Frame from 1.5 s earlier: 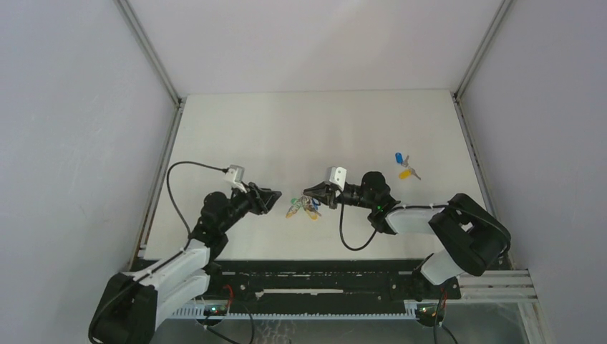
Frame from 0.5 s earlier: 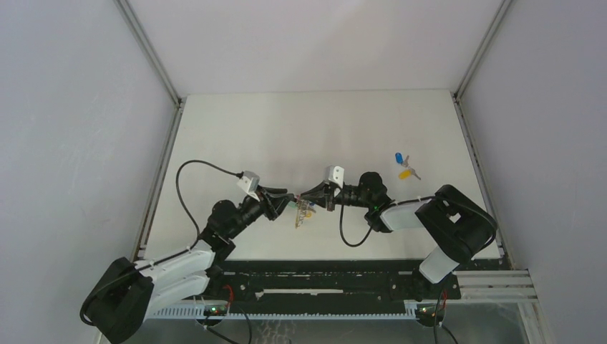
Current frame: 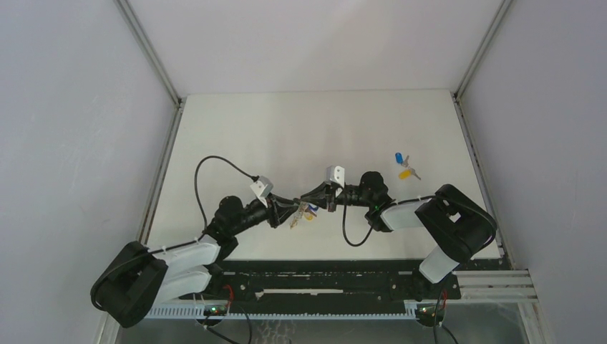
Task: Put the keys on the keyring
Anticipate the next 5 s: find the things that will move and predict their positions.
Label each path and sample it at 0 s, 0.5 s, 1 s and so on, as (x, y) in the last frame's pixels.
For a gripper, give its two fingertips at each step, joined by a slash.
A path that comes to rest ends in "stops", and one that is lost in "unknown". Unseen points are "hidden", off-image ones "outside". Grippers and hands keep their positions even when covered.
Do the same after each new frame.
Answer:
robot's left gripper: (294, 202)/(298, 206) (299, 204)/(301, 206) (302, 205)/(302, 205) (301, 206)/(301, 206) (292, 200)/(292, 200) (293, 199)/(293, 199) (301, 206)/(301, 206) (297, 210)/(297, 210) (295, 204)/(295, 204) (287, 205)/(293, 209) (284, 210)/(293, 210)
robot's right gripper: (301, 196)/(301, 195) (301, 198)/(301, 197) (300, 200)/(300, 200) (300, 200)/(300, 198) (309, 196)/(312, 185) (303, 208)/(306, 200) (313, 213)/(315, 210) (311, 216)/(313, 213) (310, 217)/(312, 215) (311, 217)/(312, 215) (312, 211)/(314, 210)

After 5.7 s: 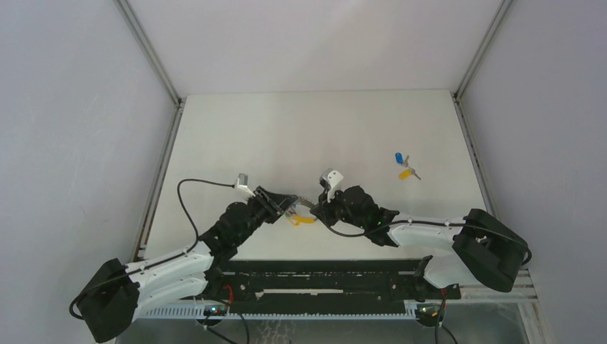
large keyring with tagged keys: (302, 211) (302, 211) (302, 211) (301, 211) (302, 210) (306, 210) (312, 222) (307, 226) (302, 221) stops
robot's left gripper: (292, 199)/(295, 196) (294, 201)/(296, 199) (299, 201)/(300, 200) (298, 199)/(298, 199) (299, 197)/(299, 197) (305, 197)/(305, 197) (310, 211)/(310, 211) (307, 215)/(307, 215) (305, 213)/(305, 213) (299, 204)/(299, 204) (302, 210)/(302, 210)
robot's right gripper: (311, 210)/(312, 208) (310, 210)/(312, 209) (310, 210)/(312, 208) (309, 210)/(311, 209) (314, 212)/(318, 205) (326, 196)/(333, 185) (315, 214)/(316, 202) (308, 224)/(308, 219) (308, 227)/(310, 218) (311, 239)/(311, 228) (314, 216)/(316, 207)

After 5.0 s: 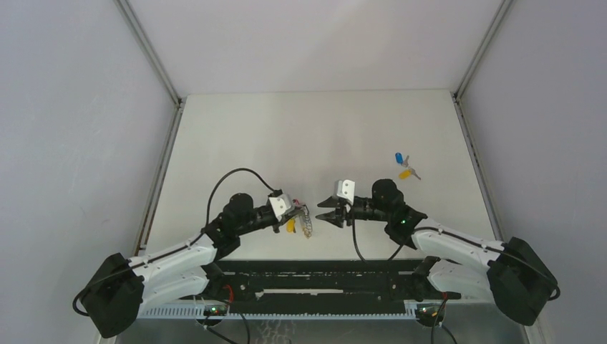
large keyring with tagged keys: (301, 219) (303, 224) (304, 226) stops
robot's right gripper: (315, 216)/(317, 206) (312, 213)/(312, 207) (309, 215)/(310, 210) (306, 218)/(306, 214) (305, 217)/(305, 215) stops

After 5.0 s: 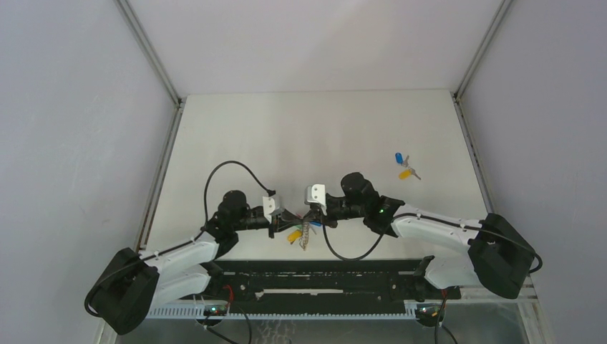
large keyring with tagged keys: (303, 231) (302, 225) (299, 219) (296, 215) (296, 214) (296, 213) stops
key with yellow tag: (409, 174) (409, 174) hidden (409, 174) (409, 174) (405, 176) (380, 194) (367, 198) (365, 199) (362, 198) (357, 197)
robot's left gripper: (303, 221)/(303, 221) (300, 214)/(300, 214) (295, 208)/(295, 208) (291, 203)/(291, 203) (290, 203)/(290, 203) (290, 203)/(290, 203) (288, 200)/(288, 200) stops
robot's right gripper: (303, 220)/(303, 219) (309, 210)/(311, 200) (366, 167)/(378, 164) (398, 157)/(408, 159) (408, 160)/(414, 161) (409, 169)/(410, 169) (385, 187)/(386, 187) (363, 191)/(365, 191) (360, 187)/(374, 189) (361, 198)/(376, 200) (343, 201)/(358, 202)

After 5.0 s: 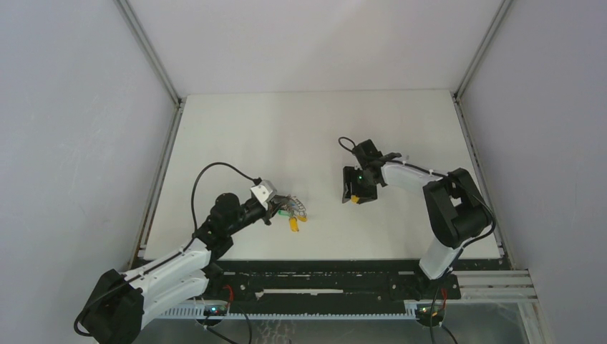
key with yellow tag: (358, 198) (353, 193) (352, 190) (353, 189) (354, 189) (354, 188) (351, 201) (353, 210) (352, 209) (352, 209) hidden
robot's right gripper: (344, 201)/(358, 202) (333, 193)/(347, 192) (348, 195)/(360, 189) (360, 190)/(367, 186) (360, 192)/(364, 190) (360, 192)/(361, 191) (357, 203)/(358, 203) (357, 216)/(358, 216) (350, 209)/(356, 204) (350, 218)/(357, 215) (352, 214)/(355, 213)

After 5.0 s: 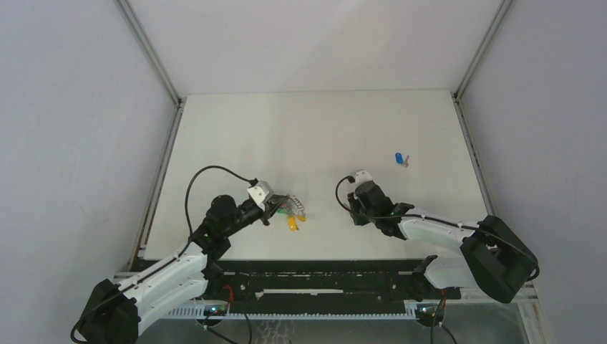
key with yellow tag: hidden hidden hidden hidden (350, 213) (350, 231) (340, 223) (337, 217) stops
robot's right gripper: (351, 214)/(355, 212) (351, 214)/(354, 213) (353, 216)/(355, 215) (351, 211)/(352, 210) (353, 213)/(353, 212) (356, 228)/(356, 228) (343, 212)/(343, 212) (338, 208)/(340, 207) (341, 208)/(344, 206) (337, 213)/(341, 211) (336, 210)/(339, 208)

